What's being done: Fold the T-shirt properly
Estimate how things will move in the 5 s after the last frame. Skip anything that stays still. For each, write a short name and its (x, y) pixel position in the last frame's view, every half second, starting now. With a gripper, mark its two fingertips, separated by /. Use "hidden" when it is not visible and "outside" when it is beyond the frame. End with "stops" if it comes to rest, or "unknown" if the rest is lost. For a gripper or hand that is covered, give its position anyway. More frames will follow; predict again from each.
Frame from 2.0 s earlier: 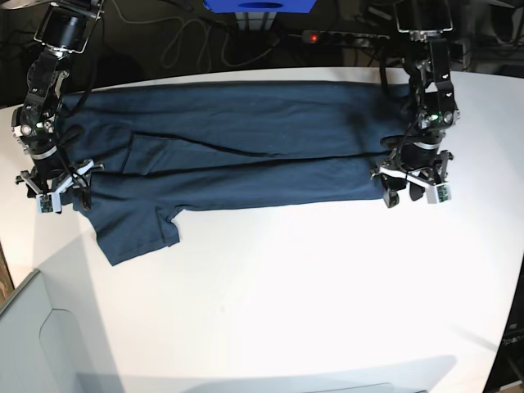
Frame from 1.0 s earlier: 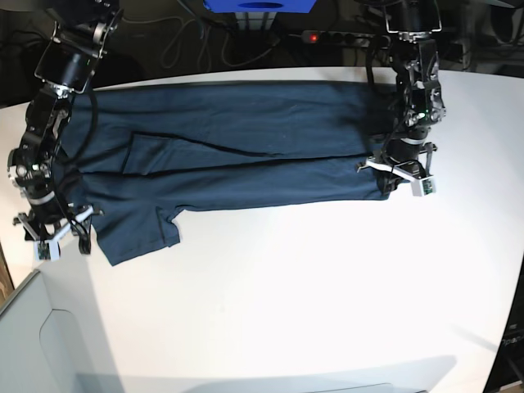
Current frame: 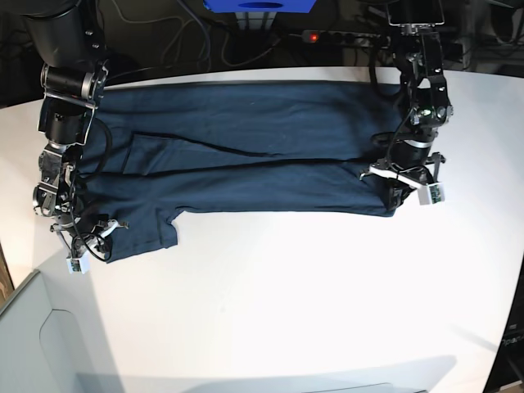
dark blue T-shirt: (229, 152) (226, 160) (227, 153) (229, 146) (229, 142) stops
robot's left gripper: (403, 209)/(402, 209) (405, 211)/(404, 211) (418, 207)/(416, 208) (421, 199)/(420, 200) (417, 196)/(416, 196) (403, 178)/(391, 181) (382, 172)/(369, 174) (405, 183)/(393, 186) (387, 179)/(374, 181) (387, 170)/(375, 171) (385, 181)/(383, 181)
robot's right gripper: (101, 252)/(99, 252) (88, 284)/(87, 284) (59, 239)/(58, 239) (63, 185)/(62, 185) (73, 157)/(72, 157) (82, 164)/(82, 164) (89, 169)/(89, 170) (91, 171)/(90, 172) stops

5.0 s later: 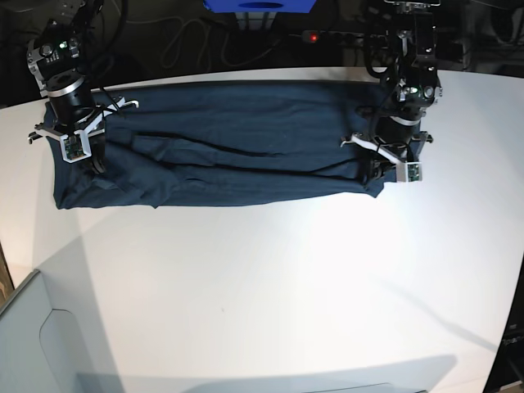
robot's left gripper: (385, 181)/(383, 181) (388, 181)/(386, 181) (389, 180)/(387, 180) (403, 192)/(401, 192) (408, 206)/(406, 206) (406, 201)/(404, 200) (406, 200)/(404, 200) (428, 201)/(427, 201) (451, 200)/(449, 200) (431, 173)/(429, 173) (419, 154)/(417, 154)
robot's right gripper: (90, 175)/(89, 175) (90, 175)/(89, 176) (90, 175)/(89, 176) (100, 187)/(99, 187) (97, 194)/(70, 201) (118, 178)/(93, 188) (99, 187)/(98, 187) (80, 190)/(79, 190) (82, 180)/(81, 181) (81, 180)/(80, 180) (76, 178)/(75, 179)

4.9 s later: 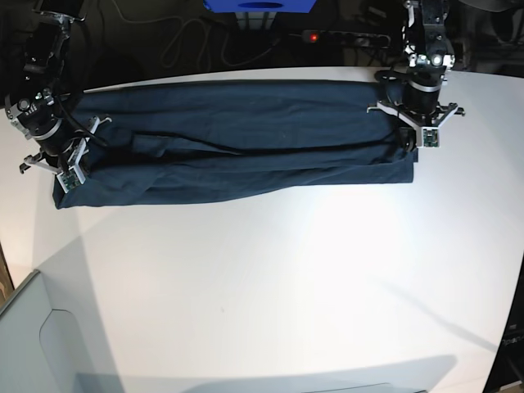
dark blue T-shirt: (231, 139) (231, 138) (231, 137) (231, 137) (231, 137) (231, 137) (231, 137) (231, 137) (229, 138) (227, 139) (215, 140)
robot's left gripper: (419, 154)/(417, 154) (420, 157)/(419, 157) (422, 154)/(420, 154) (421, 148)/(419, 148) (421, 148)/(419, 148) (424, 145)/(416, 145) (457, 142)/(425, 143) (438, 136)/(408, 140) (423, 134)/(408, 136) (419, 139)/(416, 139) (342, 166)/(339, 166)
robot's right gripper: (79, 180)/(77, 180) (78, 176)/(77, 177) (70, 174)/(69, 175) (67, 162)/(66, 162) (72, 156)/(62, 162) (59, 173)/(31, 186) (103, 155)/(77, 167) (105, 147)/(80, 159) stops

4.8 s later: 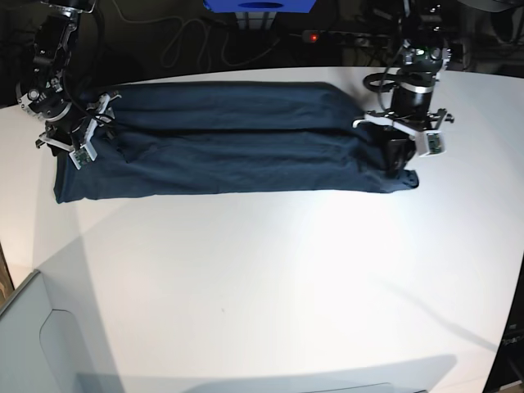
dark blue T-shirt: (226, 140) (198, 140) (180, 139) (177, 139) stops
robot's left gripper: (406, 169)/(403, 169) (257, 161)/(254, 160) (212, 163)/(210, 162) (197, 169)/(194, 168) (209, 196)/(187, 184) (242, 151)/(223, 139) (185, 137)/(171, 120) (257, 209)/(234, 200) (267, 187)/(246, 181) (209, 192)/(191, 180) (193, 203)/(172, 188)

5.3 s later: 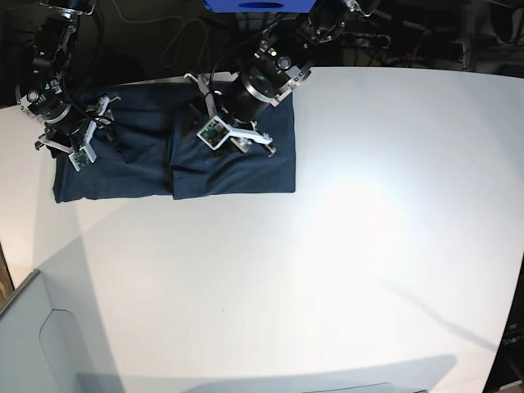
robot's left gripper: (214, 168)/(196, 152) (198, 146)/(176, 124) (190, 138)/(171, 115) (179, 126)/(177, 124) (180, 152)/(180, 152) (189, 166)/(165, 146) (182, 143)/(165, 125) (216, 149)/(196, 133) (280, 198)/(280, 198) (342, 204)/(342, 204) (360, 198)/(360, 198)
robot's right gripper: (105, 146)/(80, 158) (105, 146)/(80, 157) (105, 145)/(79, 157) (105, 145)/(79, 157) (105, 145)/(79, 157) (105, 145)/(80, 157) (105, 145)/(80, 157) (105, 145)/(80, 157) (85, 163)/(55, 172) (71, 159)/(42, 160) (79, 152)/(52, 152)

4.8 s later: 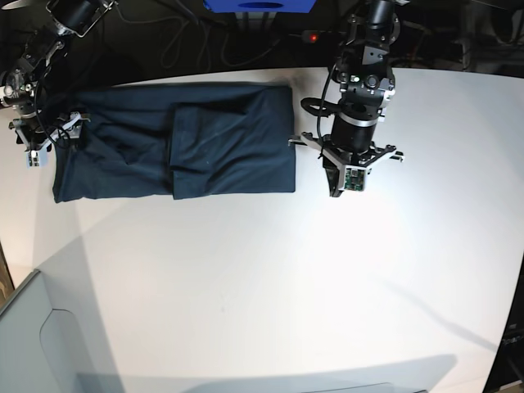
dark blue T-shirt: (176, 140) (187, 143) (199, 144) (212, 145) (232, 144) (243, 142) stops
robot's left gripper: (348, 200)/(348, 200) (374, 197)/(374, 197) (347, 163)/(347, 163) (322, 174)/(322, 174) (322, 175)/(322, 175) (325, 174)/(325, 174) (360, 182)/(360, 182) (410, 174)/(410, 174) (421, 172)/(421, 172) (421, 172)/(421, 172) (424, 178)/(424, 178)
robot's right gripper: (73, 151)/(46, 151) (82, 158)/(77, 158) (70, 169)/(67, 170) (150, 188)/(147, 190) (250, 164)/(247, 167) (284, 162)/(282, 165) (279, 160)/(277, 163) (291, 139)/(279, 163) (260, 153)/(242, 182) (252, 154)/(251, 155) (283, 112)/(282, 114)

